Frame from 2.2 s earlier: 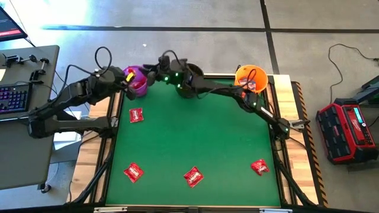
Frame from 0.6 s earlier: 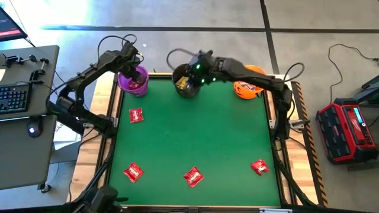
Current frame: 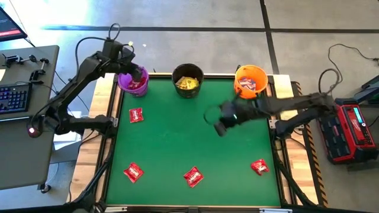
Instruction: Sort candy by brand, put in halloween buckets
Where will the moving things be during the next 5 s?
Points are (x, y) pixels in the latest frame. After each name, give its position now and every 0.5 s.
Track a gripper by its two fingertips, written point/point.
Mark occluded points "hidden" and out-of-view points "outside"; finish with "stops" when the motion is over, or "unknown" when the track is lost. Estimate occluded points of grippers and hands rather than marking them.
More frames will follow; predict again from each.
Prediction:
red candy packet: (260, 167) (260, 167) (260, 167) (260, 167) hidden (219, 134) (205, 102) (208, 80) (210, 79) stops
robot's left gripper: (138, 67)/(142, 70) (144, 68)/(148, 72) (149, 71)/(152, 75) (151, 73)/(154, 78) (151, 73)/(154, 78) (155, 76)/(157, 81) (166, 76)/(166, 81) (181, 77)/(178, 80) (199, 80)/(194, 82) (212, 81)/(205, 84) (211, 84)/(206, 87)
robot's right gripper: (214, 123)/(214, 123) (245, 161)/(248, 158) (252, 169)/(255, 162) (253, 171)/(255, 164) (251, 166)/(251, 166) (227, 146)/(227, 146) (204, 100)/(204, 100) (211, 76)/(211, 76) (214, 74)/(214, 74) stops

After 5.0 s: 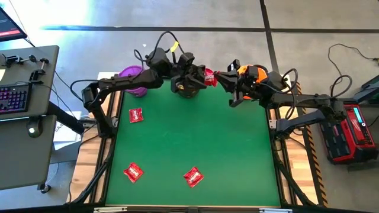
red candy packet: (210, 78) (209, 74) (208, 72) (203, 69) (188, 65) (165, 63) (154, 69) (143, 75) (138, 79) stops
robot's left gripper: (211, 84)/(206, 87) (208, 82)/(208, 82) (207, 79)/(207, 79) (204, 77)/(204, 77) (190, 71)/(190, 71) (157, 68)/(157, 68) (136, 73)/(136, 73) (131, 78)/(131, 78) (133, 81)/(133, 81) (132, 77)/(135, 80) (131, 97)/(133, 101)
robot's right gripper: (215, 73)/(215, 73) (214, 71)/(214, 71) (214, 70)/(214, 66) (216, 69)/(217, 62) (213, 74)/(215, 68) (206, 81)/(210, 75) stops

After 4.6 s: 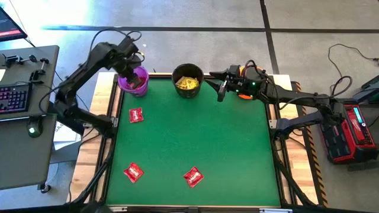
red candy packet: (136, 115) (136, 115) (136, 115) (136, 115) (136, 115) (136, 115) (134, 115) (143, 113) (150, 102) (145, 88) (141, 83)
robot's left gripper: (132, 77)/(135, 81) (129, 103)/(131, 107) (136, 112)/(139, 117) (150, 118)/(151, 124) (141, 119)/(143, 125) (135, 117)/(137, 123) (135, 120)/(136, 121) (143, 117)/(143, 117) (147, 105)/(147, 105) (138, 83)/(138, 83) (134, 75)/(134, 75)

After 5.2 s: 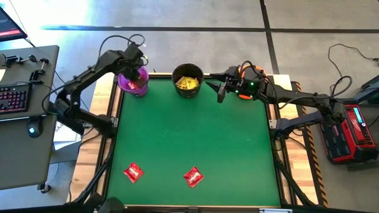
red candy packet: (133, 172) (133, 172) (133, 172) (133, 172) (133, 172) (133, 172) (133, 172) hidden hidden hidden (140, 175)
robot's left gripper: (136, 77)/(136, 77) (137, 78)/(139, 81) (137, 96)/(139, 101) (132, 121)/(133, 127) (136, 140)/(136, 145) (133, 156)/(133, 163) (132, 168)/(132, 177) (130, 165)/(131, 175) (125, 167)/(127, 176) (127, 171)/(128, 179) (130, 178)/(130, 179)
robot's right gripper: (206, 81)/(210, 75) (206, 82)/(210, 76) (205, 88)/(206, 86) (204, 98)/(204, 98) (203, 110)/(203, 110) (204, 114)/(204, 114) stops

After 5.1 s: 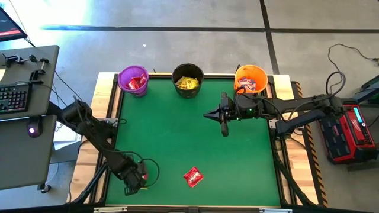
red candy packet: (140, 175) (147, 170) (155, 149) (154, 112) (148, 100) (143, 87) (138, 78) (137, 80) stops
robot's left gripper: (131, 179)/(131, 179) (139, 174)/(139, 174) (150, 156)/(150, 156) (152, 123)/(152, 123) (144, 90)/(144, 90) (137, 83)/(137, 83) (135, 82)/(135, 82) (136, 79)/(140, 81) (138, 82)/(142, 85) (149, 88)/(151, 92) (153, 100)/(154, 105)
robot's right gripper: (204, 115)/(204, 115) (204, 115)/(204, 115) (204, 115)/(204, 115) (204, 113)/(204, 113) (204, 113)/(204, 113) (204, 112)/(204, 112) (204, 110)/(204, 110) (205, 113)/(206, 110) (206, 122)/(207, 117) (208, 141)/(210, 136) (211, 167)/(214, 158)

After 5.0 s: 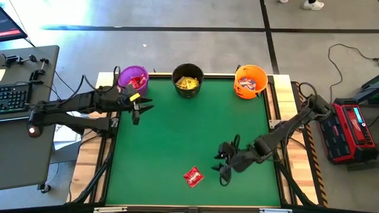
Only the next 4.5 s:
red candy packet: (193, 177) (193, 177) (193, 177) (193, 177) (192, 178) (188, 173) (172, 151) (166, 144) stops
robot's left gripper: (153, 100)/(154, 105) (151, 104)/(152, 109) (151, 108)/(151, 113) (150, 114)/(150, 120) (150, 114)/(150, 120) (151, 126)/(150, 132) (156, 139)/(155, 144) (161, 140)/(159, 147) (161, 147)/(160, 151) (162, 147)/(162, 147)
robot's right gripper: (211, 167)/(214, 158) (205, 186)/(206, 175) (193, 185)/(194, 174) (198, 180)/(200, 169) (199, 180)/(200, 176) (196, 175)/(196, 175) (178, 149)/(178, 149) (173, 143)/(173, 143) stops

